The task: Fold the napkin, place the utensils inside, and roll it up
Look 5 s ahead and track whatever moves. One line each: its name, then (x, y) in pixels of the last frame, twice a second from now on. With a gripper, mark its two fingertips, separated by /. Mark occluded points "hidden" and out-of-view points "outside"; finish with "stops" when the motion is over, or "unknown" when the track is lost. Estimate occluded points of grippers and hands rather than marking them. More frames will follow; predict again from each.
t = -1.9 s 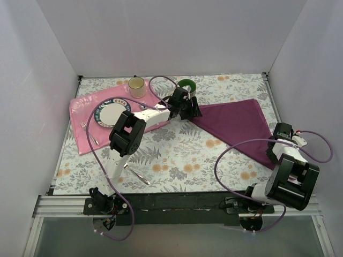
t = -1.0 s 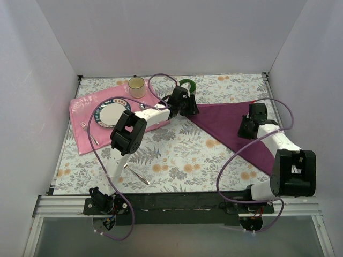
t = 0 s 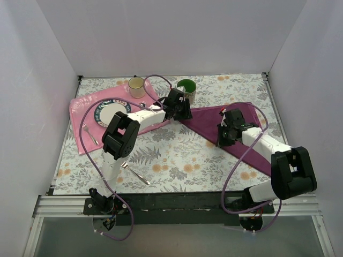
robot's left gripper: (185, 117)/(192, 117) (182, 108)/(188, 107) (183, 119)/(190, 118) (183, 117)/(192, 116) (183, 118)/(192, 116) (180, 118)/(194, 115) (180, 118)/(194, 115) (180, 118)/(194, 115) (182, 112)/(197, 109) (187, 109)/(199, 108) (184, 112)/(192, 113)
robot's right gripper: (217, 145)/(217, 145) (235, 129)/(247, 132) (246, 99)/(252, 101) (248, 102)/(252, 103) (246, 102)/(250, 103) (246, 101)/(248, 101) (248, 101)/(249, 101) (249, 101)/(251, 101) (250, 101)/(253, 102) (243, 104)/(254, 106) (235, 128)/(238, 129)

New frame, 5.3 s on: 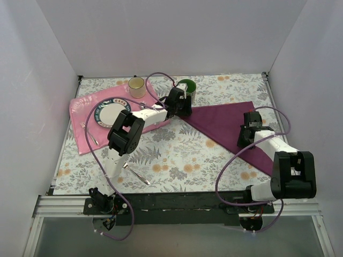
large silver fork: (133, 171) (133, 171) (133, 171) (133, 171) (133, 171) (133, 172) (133, 172) (146, 172) (170, 160) (209, 135) (227, 135)
robot's left gripper: (182, 111)/(191, 112) (183, 112)/(193, 112) (180, 96)/(198, 94) (107, 107)/(129, 97) (103, 116)/(124, 105) (103, 116)/(124, 105) (103, 115)/(124, 105) (102, 114)/(124, 104) (102, 112)/(124, 102) (120, 109)/(141, 101) (133, 112)/(153, 107)
robot's right gripper: (240, 146)/(243, 147) (250, 148)/(254, 149) (216, 138)/(230, 136) (146, 164)/(155, 153) (135, 174)/(140, 167) (136, 174)/(138, 169) (134, 176)/(137, 171) (138, 174)/(138, 174) (176, 164)/(176, 164) (212, 135)/(212, 135) (230, 135)/(230, 135)

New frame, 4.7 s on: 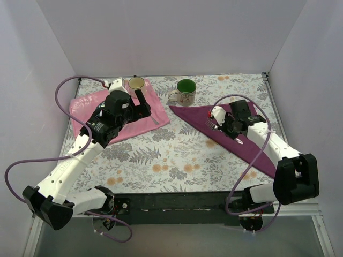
large silver fork: (224, 132) (227, 136) (226, 137) (225, 138) stops
robot's left gripper: (129, 112)/(149, 106) (134, 112)/(154, 108) (133, 111)/(154, 108) (133, 112)/(154, 108) (134, 112)/(154, 108) (134, 112)/(155, 109) (139, 113)/(159, 110) (153, 116)/(171, 113) (167, 121)/(177, 116) (171, 117)/(177, 112) (172, 111)/(177, 107)
robot's right gripper: (226, 134)/(226, 134) (229, 138)/(229, 138) (228, 139)/(228, 139) (227, 140)/(227, 140) (227, 139)/(227, 139) (228, 140)/(228, 140) (227, 141)/(227, 141) (227, 140)/(229, 138) (207, 129)/(223, 122) (217, 127)/(235, 124) (218, 129)/(236, 127)

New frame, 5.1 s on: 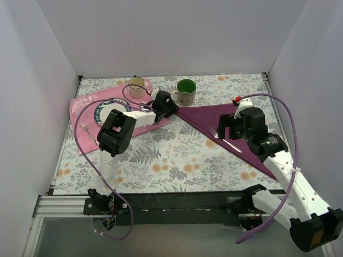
purple cloth napkin: (237, 130) (238, 130) (239, 131) (241, 133) (244, 135) stops
robot's left gripper: (172, 111)/(177, 107) (173, 110)/(175, 109) (195, 111)/(196, 111) (222, 116)/(223, 116) (233, 126)/(234, 126) (237, 134)/(238, 134) (239, 139)/(240, 139) (238, 144)/(239, 144) (232, 145)/(242, 147) (212, 136)/(216, 136) (213, 120)/(217, 120)
robot's right gripper: (218, 129)/(236, 126) (217, 130)/(235, 127) (219, 130)/(237, 129) (231, 127)/(250, 130) (236, 126)/(256, 131) (236, 126)/(256, 131) (237, 127)/(257, 132) (237, 127)/(257, 132) (235, 129)/(254, 134) (224, 120)/(239, 126) (241, 129)/(258, 135)

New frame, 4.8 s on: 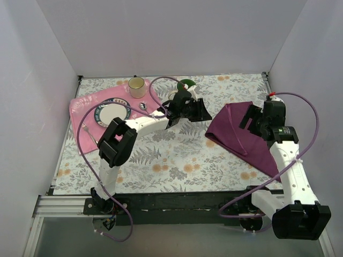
robot's left gripper: (208, 119)/(212, 118) (223, 131)/(226, 131) (214, 135)/(216, 135) (211, 132)/(214, 132) (215, 129)/(218, 130) (215, 123)/(220, 123) (201, 127)/(208, 129) (197, 132)/(205, 133) (196, 132)/(205, 134) stops
robot's right gripper: (242, 124)/(258, 130) (248, 141)/(259, 145) (242, 144)/(250, 148) (238, 147)/(244, 150) (237, 148)/(242, 151) (243, 137)/(258, 145) (278, 156)/(286, 171) (285, 168)/(288, 181) (278, 176)/(280, 186) (283, 178)/(285, 186) (285, 180)/(285, 181)

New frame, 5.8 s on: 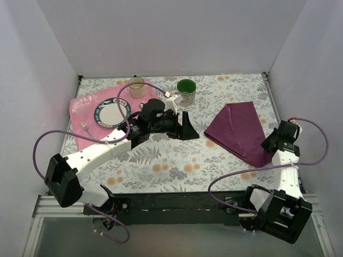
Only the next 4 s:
purple cloth napkin: (242, 134) (239, 131) (237, 129) stops
robot's left gripper: (189, 133)/(199, 135) (188, 133)/(199, 135) (187, 131)/(197, 133) (186, 131)/(197, 132) (185, 130)/(196, 132) (185, 130)/(195, 131) (195, 132)/(204, 132) (216, 135)/(222, 135) (212, 133)/(218, 134)
robot's right gripper: (266, 146)/(266, 146) (241, 135)/(241, 135) (226, 129)/(226, 129) (215, 130)/(215, 130) (210, 130)/(210, 130) (208, 132)/(209, 131) (232, 113)/(245, 116) (262, 128)/(265, 129) (254, 127)/(255, 127)

